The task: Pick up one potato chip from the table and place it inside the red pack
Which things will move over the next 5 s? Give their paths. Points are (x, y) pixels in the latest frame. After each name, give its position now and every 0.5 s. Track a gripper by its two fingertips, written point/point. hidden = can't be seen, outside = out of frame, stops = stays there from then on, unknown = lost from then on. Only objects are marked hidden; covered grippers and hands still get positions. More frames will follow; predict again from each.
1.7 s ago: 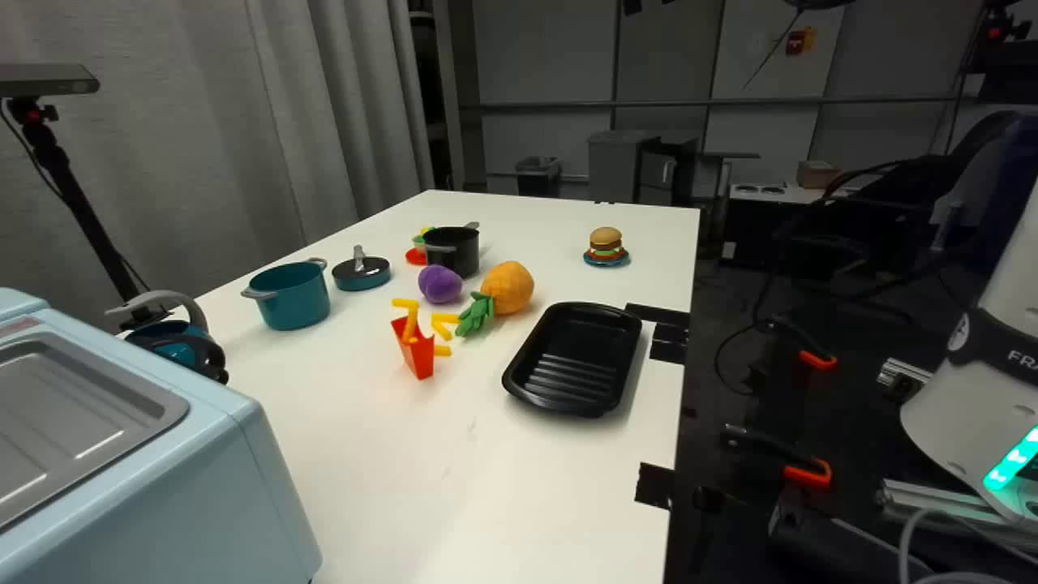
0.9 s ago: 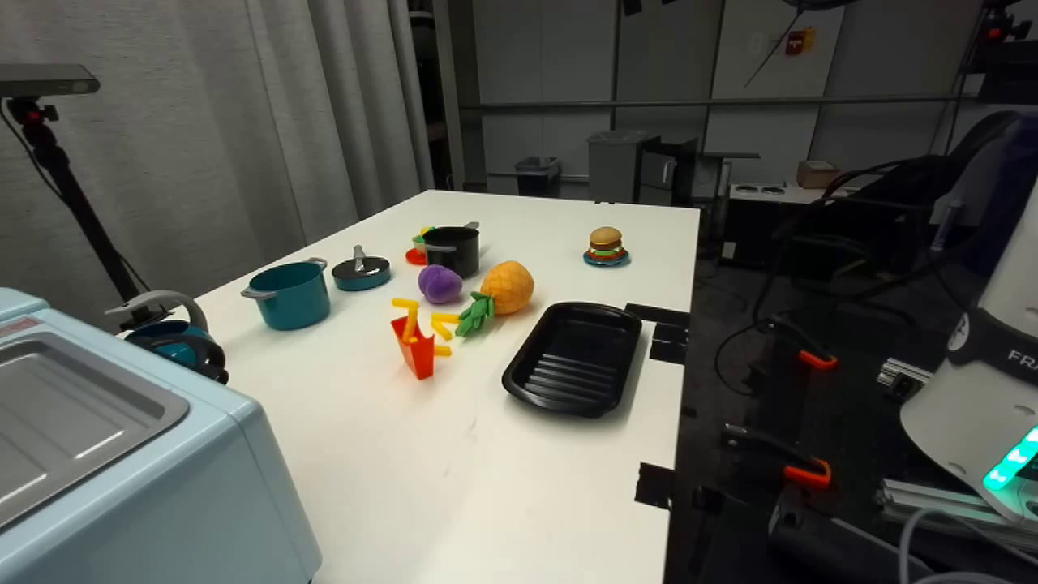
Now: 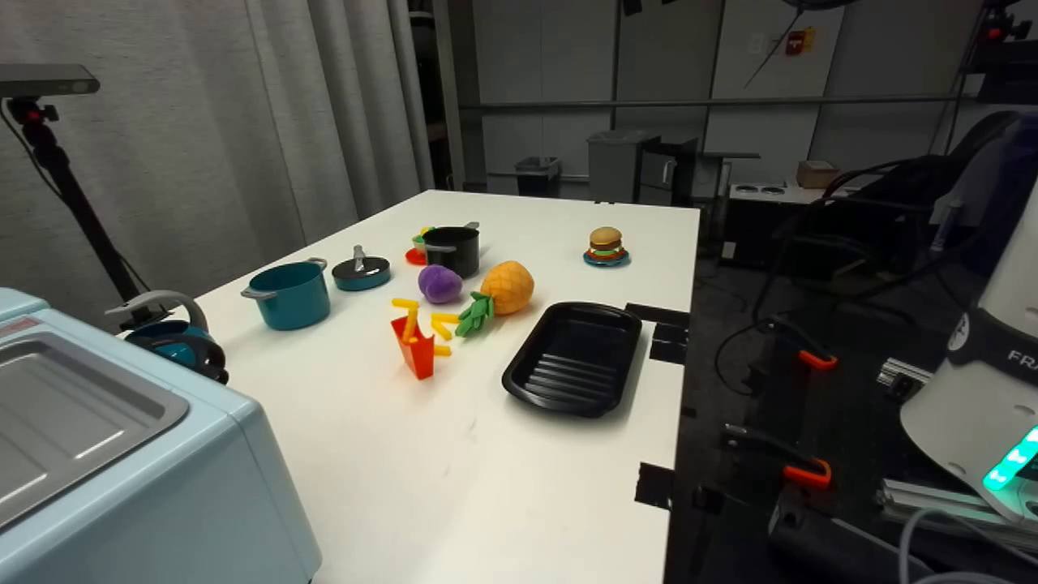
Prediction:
gripper: (670, 1)/(636, 13) (635, 21)/(602, 31) (553, 65)/(517, 71) (491, 98)/(448, 99) (445, 140)/(395, 142) (446, 141)/(397, 143) (419, 169)/(372, 179) (396, 230)/(349, 251) (412, 254)/(371, 277) (408, 266)/(367, 289) (394, 295)/(349, 322)

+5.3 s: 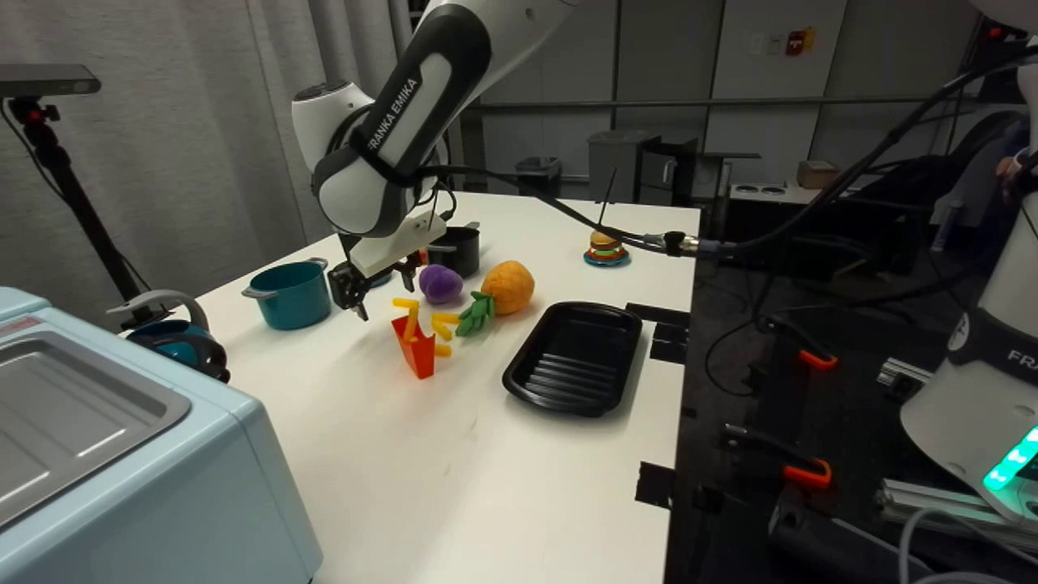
yellow potato chip: (405, 303) (408, 302) (411, 301) (413, 298) (403, 272) (387, 242) (377, 238) (380, 257) (412, 251) (432, 243) (430, 244)
gripper: (407, 289)/(365, 316) (427, 278)/(388, 303) (430, 283)/(396, 306) (420, 292)/(409, 299) (413, 276)/(408, 280) (388, 237)/(382, 239) (378, 233)/(372, 235) (377, 257)/(371, 261) (416, 247)/(411, 250) (435, 238)/(430, 240) (434, 238)/(429, 240)

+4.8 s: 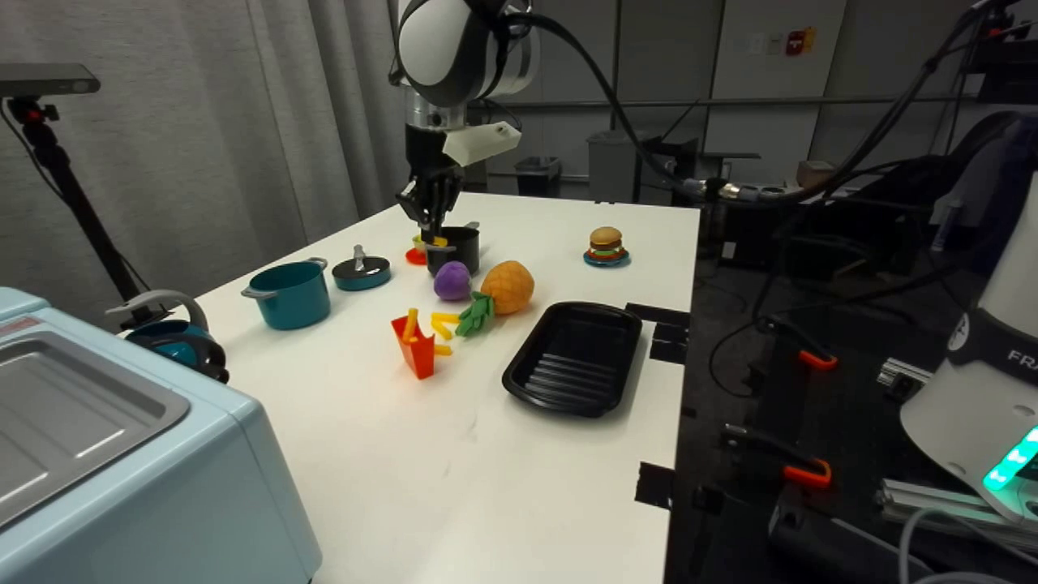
yellow potato chip: (433, 240) (425, 250) (418, 260) (414, 271) (410, 283) (408, 294) (403, 305) (406, 312) (409, 322) (410, 332) (411, 337)
gripper: (434, 237)/(429, 240) (434, 238)/(429, 241) (421, 254)/(416, 257) (411, 268)/(406, 271) (409, 280)/(405, 283) (409, 290)/(405, 294) (403, 301)/(398, 305) (405, 308)/(401, 312) (410, 318)/(406, 322) (409, 318)/(400, 330) (424, 300)/(399, 330)

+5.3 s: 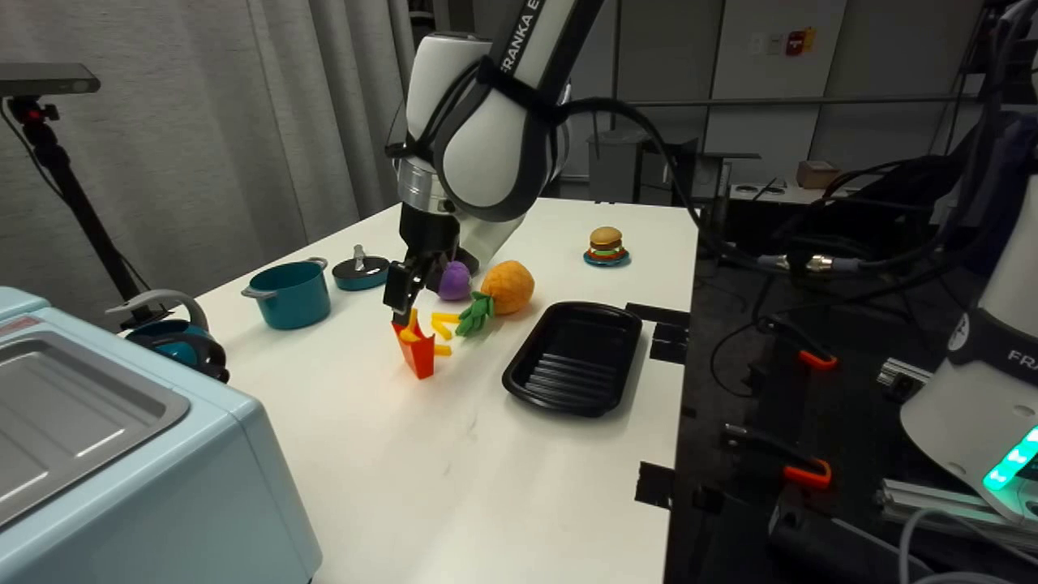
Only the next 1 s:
gripper: (430, 290)/(401, 322) (441, 270)/(411, 297) (442, 266)/(412, 291)

